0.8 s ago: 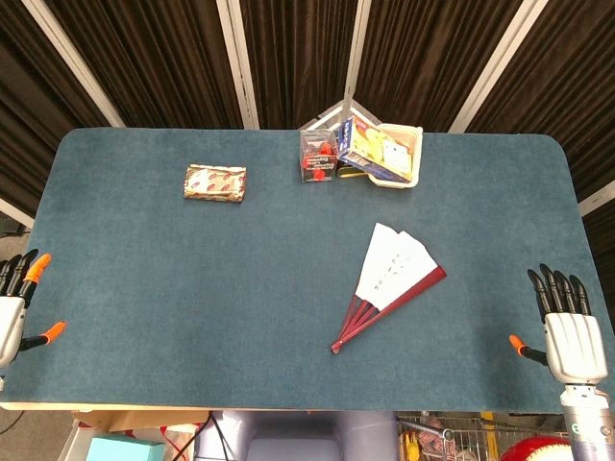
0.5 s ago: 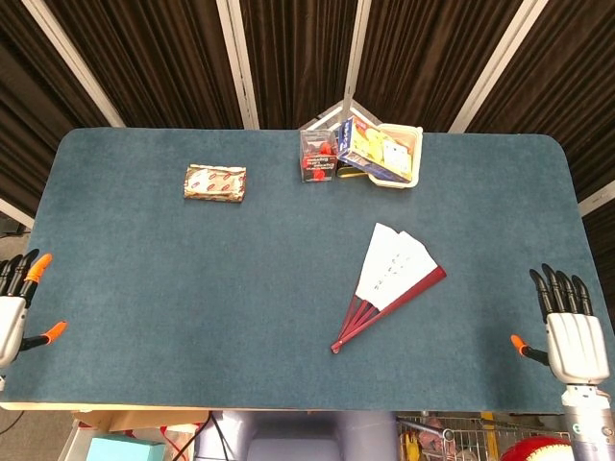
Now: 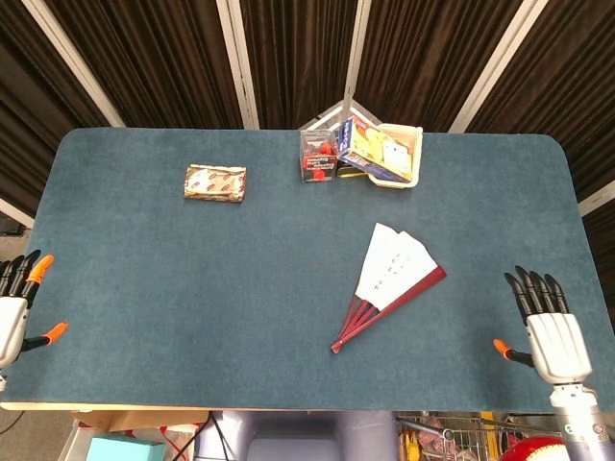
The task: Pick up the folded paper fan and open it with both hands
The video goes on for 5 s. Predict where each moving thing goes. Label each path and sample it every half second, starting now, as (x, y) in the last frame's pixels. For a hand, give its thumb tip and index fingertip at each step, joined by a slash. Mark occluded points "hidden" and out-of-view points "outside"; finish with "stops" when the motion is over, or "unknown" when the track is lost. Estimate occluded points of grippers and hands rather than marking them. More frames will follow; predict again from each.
white paper fan with red ribs: (392, 276) (392, 276) (392, 276) (392, 276) (392, 276) (392, 277) (390, 279) (369, 267) (339, 244) (316, 232) (302, 233)
left robot hand: (66, 325)/(52, 256) (65, 323)/(52, 255) (65, 323)/(52, 255) (65, 323)/(52, 255) (65, 322)/(52, 254) (66, 321)/(52, 254) (66, 321)/(52, 253) (71, 312)/(58, 243) (98, 282)/(88, 212) (148, 246)/(148, 187) (201, 237)/(206, 194)
right robot hand: (495, 340)/(505, 274) (437, 344)/(428, 297) (394, 349)/(394, 311) (382, 340)/(380, 309) (372, 331)/(368, 308) (365, 325)/(362, 313) (355, 319)/(353, 307) (344, 274)/(343, 265) (322, 238)/(322, 231) (299, 226)/(298, 219) (286, 226)/(286, 220)

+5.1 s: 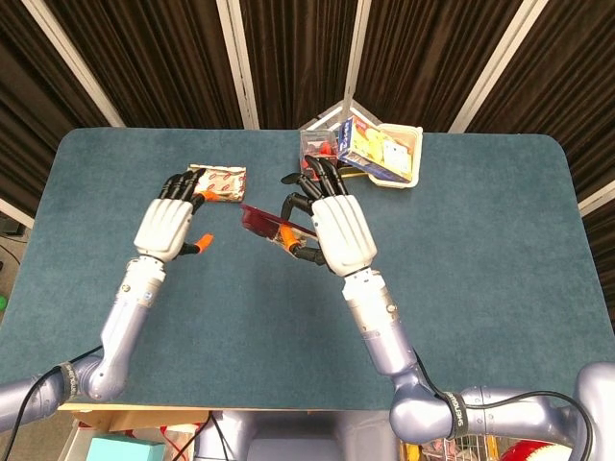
white paper fan with red ribs: (299, 233) (299, 235) (296, 236) (293, 241) (293, 238) (303, 226) (330, 226) (332, 230) (332, 231) (326, 243) (349, 273)
left robot hand: (211, 236)/(217, 196) (238, 245)/(240, 202) (260, 251)/(261, 210) (257, 247)/(257, 224) (228, 235)/(228, 223) (194, 221)/(194, 214) (190, 219)/(190, 211) (198, 217)/(198, 208) (201, 215)/(201, 206) (193, 223)/(193, 216) (184, 244)/(185, 214)
right robot hand: (283, 227)/(283, 220) (284, 227)/(285, 220) (282, 228)/(282, 221) (284, 230)/(286, 222) (309, 228)/(311, 221) (348, 226)/(348, 219) (380, 226)/(380, 219) (392, 228)/(392, 221) (397, 232)/(398, 224) (396, 246)/(396, 239) (400, 284)/(402, 274)

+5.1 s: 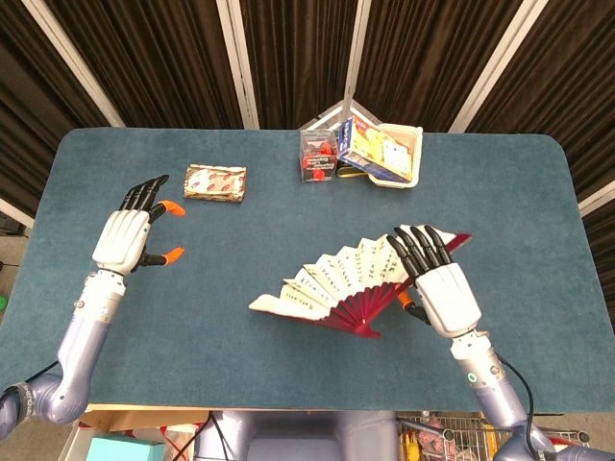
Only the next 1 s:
white paper fan with red ribs: (356, 279) (355, 289) (359, 297)
left robot hand: (183, 249)/(184, 213) (176, 251)/(178, 207) (165, 250)/(166, 203)
right robot hand: (401, 293)/(404, 282) (407, 316)/(407, 297) (419, 305)/(393, 263)

